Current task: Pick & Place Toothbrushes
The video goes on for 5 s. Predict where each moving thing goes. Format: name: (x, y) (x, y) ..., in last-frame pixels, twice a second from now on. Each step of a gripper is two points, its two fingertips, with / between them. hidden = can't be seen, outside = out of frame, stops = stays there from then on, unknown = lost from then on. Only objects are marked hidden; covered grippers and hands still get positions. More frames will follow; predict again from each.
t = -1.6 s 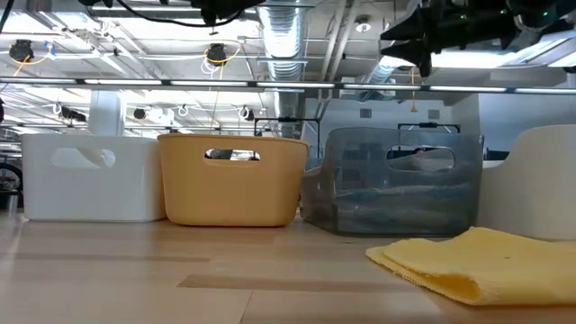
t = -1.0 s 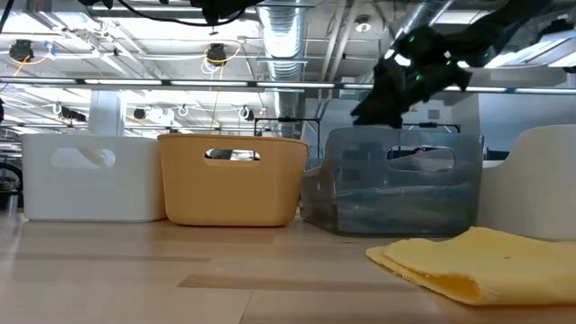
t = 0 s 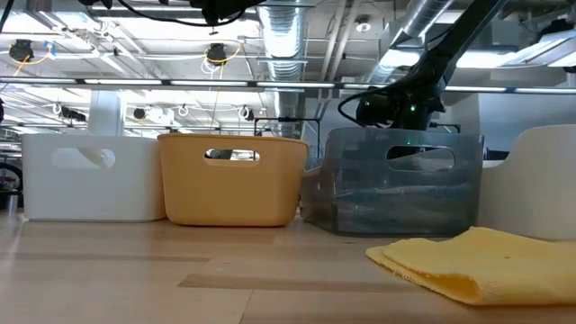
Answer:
blue packaged toothbrush: (396, 191) (395, 188) (394, 186) (392, 174) (386, 128) (386, 106) (387, 133) (386, 129) (390, 146) (389, 150) (388, 153)
robot's right gripper: (381, 209)/(380, 207) (382, 209)/(382, 207) (388, 211)/(388, 211) (363, 181)/(363, 181) (345, 102)/(345, 102) (370, 113)/(370, 113) (364, 135)/(364, 135) (367, 130)/(367, 130) (379, 152)/(380, 152) (370, 147)/(374, 150) (362, 143)/(371, 149)

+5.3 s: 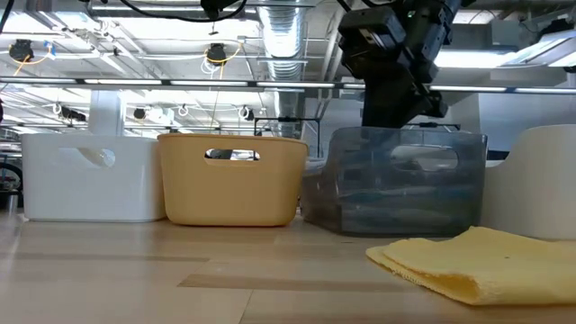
blue packaged toothbrush: (389, 157) (390, 159) (391, 159) (391, 159) (392, 150) (393, 138) (394, 133) (395, 152) (396, 171) stops
robot's right gripper: (364, 141)/(372, 147) (354, 128)/(361, 137) (358, 151)/(367, 162) (360, 164)/(368, 170) (366, 165)/(368, 166) (360, 141)/(360, 141) (373, 138)/(375, 139) (368, 148)/(370, 149) (375, 185)/(383, 184) (358, 142)/(372, 146) (415, 88)/(422, 78)

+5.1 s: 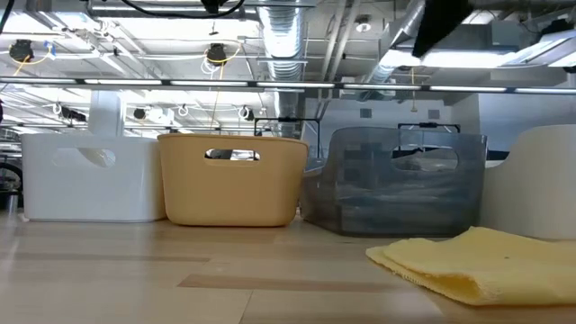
folded yellow cloth: (488, 265) (488, 265) (488, 265) (488, 265) (504, 281) (501, 277) (497, 272) (494, 268) stops
robot's right gripper: (414, 62)/(421, 56) (457, 5)/(435, 23) (537, 21)/(477, 66) outside outside outside outside (530, 176)/(530, 176) outside outside outside

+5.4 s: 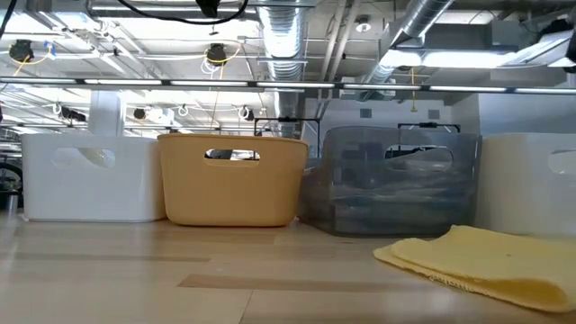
pink packaged toothbrush: hidden hidden hidden (563, 252) (510, 68) (543, 21) hidden (443, 3) hidden hidden hidden

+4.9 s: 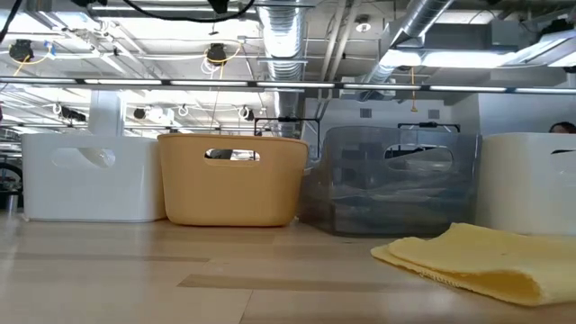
pink packaged toothbrush: hidden hidden hidden hidden hidden hidden (203, 23) (133, 81) (88, 115) (85, 135) (90, 157)
robot's left gripper: outside outside outside outside outside outside (233, 32)/(233, 31) (150, 103)/(150, 102) (81, 131)/(82, 130) (100, 138)/(107, 134) (110, 136)/(116, 130)

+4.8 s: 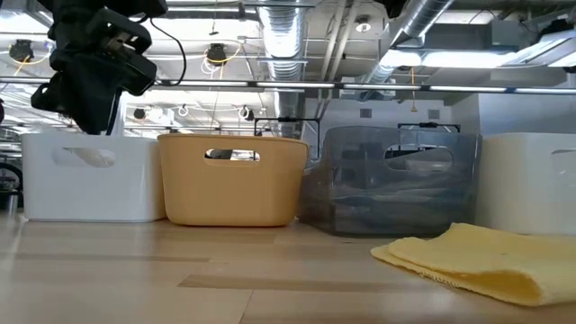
blue packaged toothbrush: (392, 175) (392, 175) (392, 175) (392, 175) (392, 175) (392, 175) (392, 175) (392, 175) (392, 175) (379, 177) (366, 180)
pink packaged toothbrush: (88, 152) (92, 164) (92, 166) (92, 168) (92, 169) (92, 169) (92, 169) (92, 169) (92, 169) (81, 169) (70, 169)
translucent gray bin: (391, 182) (391, 182) (391, 182) (391, 182) (391, 182) (391, 182) (391, 182) (391, 182) (391, 182) (377, 182) (364, 182)
cream bin: (529, 184) (529, 184) (529, 184) (529, 184) (529, 184) (529, 184) (529, 184) (529, 184) (529, 184) (521, 184) (513, 184)
orange bin: (232, 180) (232, 180) (232, 180) (232, 180) (232, 180) (232, 180) (232, 180) (232, 180) (232, 180) (220, 180) (207, 180)
white bin: (95, 178) (95, 178) (95, 178) (95, 178) (95, 178) (95, 178) (95, 178) (95, 178) (95, 178) (86, 178) (77, 178)
robot's left gripper: (96, 135)/(102, 129) (112, 130)/(114, 128) (92, 170)/(92, 170) (130, 132)/(130, 132) (169, 52)/(169, 52) outside outside outside outside stops
robot's right gripper: outside outside outside outside outside/(450, 14) outside outside outside outside outside outside

